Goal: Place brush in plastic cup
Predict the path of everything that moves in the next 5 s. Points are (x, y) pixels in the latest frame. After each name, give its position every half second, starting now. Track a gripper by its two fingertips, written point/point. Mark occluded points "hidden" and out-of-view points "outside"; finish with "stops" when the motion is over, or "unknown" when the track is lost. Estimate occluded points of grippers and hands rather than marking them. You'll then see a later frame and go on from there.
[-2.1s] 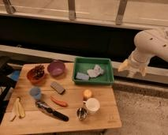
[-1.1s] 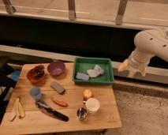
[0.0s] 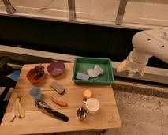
robot's right gripper: (120, 70)/(142, 73) (102, 69)/(123, 68) (82, 77)/(101, 71) (81, 78)/(100, 71) (66, 80)/(84, 72) (50, 85)/(67, 75) (48, 88)/(64, 77) (42, 95)/(58, 83) (37, 98)/(55, 86) (38, 98)/(55, 86) (35, 108)/(52, 95)

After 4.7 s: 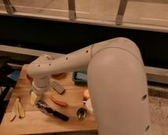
black-handled brush: (52, 111) (52, 111) (52, 111) (52, 111) (52, 111) (51, 112) (50, 115) (48, 115) (46, 115) (46, 115) (49, 114)
robot's right gripper: (36, 103)/(53, 90) (35, 110)/(52, 98) (36, 113)/(54, 102) (36, 114)/(54, 102) (37, 115)/(55, 104) (38, 115)/(53, 106) (43, 113)/(48, 110) (45, 111)/(47, 110) (42, 113)/(49, 109) (36, 117)/(53, 108) (34, 119)/(52, 109)

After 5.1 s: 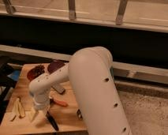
black-handled brush: (50, 114) (54, 110) (62, 104) (65, 102) (65, 102) (64, 102) (63, 103) (60, 106) (60, 102) (55, 97) (47, 95)
orange carrot: (59, 102) (60, 102) (68, 99) (72, 98) stops
grey eraser block: (58, 88) (58, 88) (60, 85) stops
robot's right gripper: (34, 119)/(52, 109) (36, 118)/(54, 108) (40, 109)/(58, 99) (43, 105)/(61, 96) (49, 105)/(66, 98) (51, 105)/(68, 98) (54, 106)/(64, 101) (58, 104)/(59, 104) (58, 100)/(59, 100) (54, 95)/(55, 94) (44, 94)/(45, 93)

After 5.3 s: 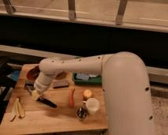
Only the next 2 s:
black-handled brush: (40, 96) (38, 98) (37, 99) (39, 101) (40, 101)
robot's right gripper: (37, 97)/(38, 96) (34, 99)/(34, 98) (35, 100)/(35, 99) (36, 101)/(37, 100) (34, 104)/(41, 99)

